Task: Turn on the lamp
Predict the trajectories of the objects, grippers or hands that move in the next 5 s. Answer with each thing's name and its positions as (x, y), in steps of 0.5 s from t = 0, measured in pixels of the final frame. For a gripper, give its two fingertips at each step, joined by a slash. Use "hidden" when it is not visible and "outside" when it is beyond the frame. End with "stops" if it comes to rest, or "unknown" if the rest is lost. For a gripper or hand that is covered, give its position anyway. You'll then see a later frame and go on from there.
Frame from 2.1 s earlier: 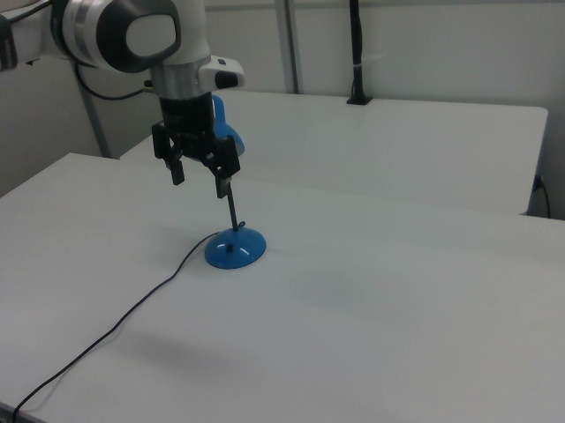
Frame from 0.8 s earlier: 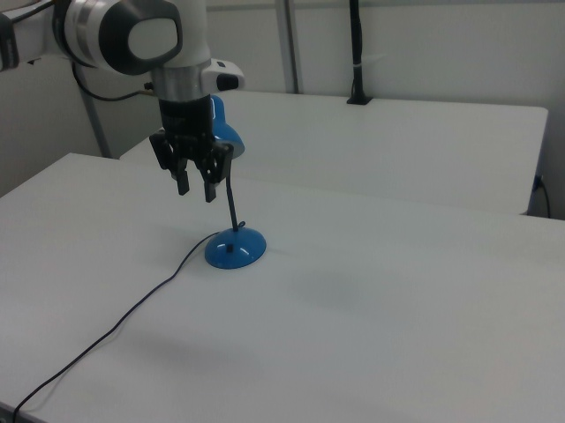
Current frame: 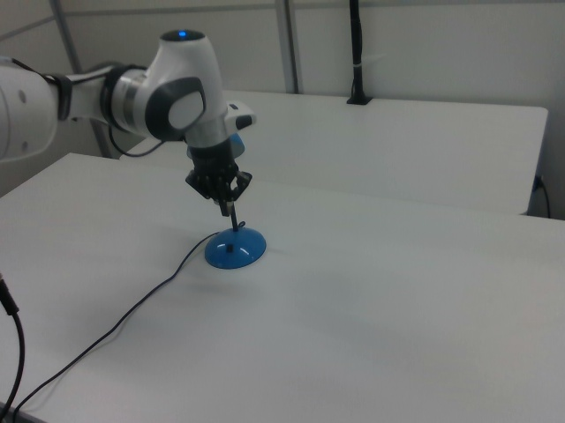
gripper: (229, 213)/(228, 213) (235, 224)/(234, 224) (233, 229)/(233, 229) (231, 236)/(231, 236) (229, 238)/(228, 238) (231, 240)/(231, 240) (227, 251)/(227, 251) (232, 238)/(232, 238) (233, 236)/(232, 236) stops

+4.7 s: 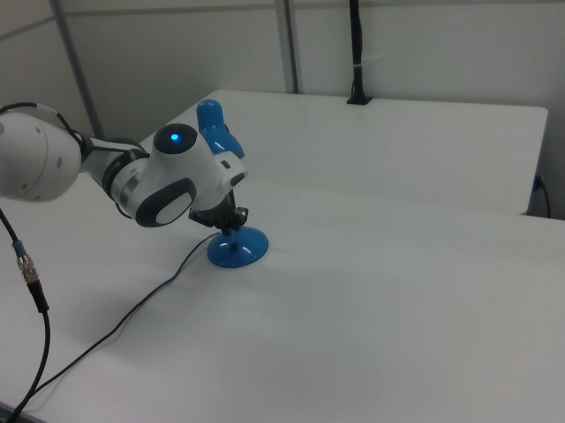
gripper: (230, 232)/(230, 232) (231, 236)/(231, 236) (231, 241)/(230, 241) (232, 246)/(232, 246) (238, 243)/(238, 243) (241, 239)/(241, 239) (243, 239)/(243, 239) (245, 234)/(244, 234) (244, 236)/(244, 236) (248, 235)/(248, 235) (247, 232)/(247, 231)

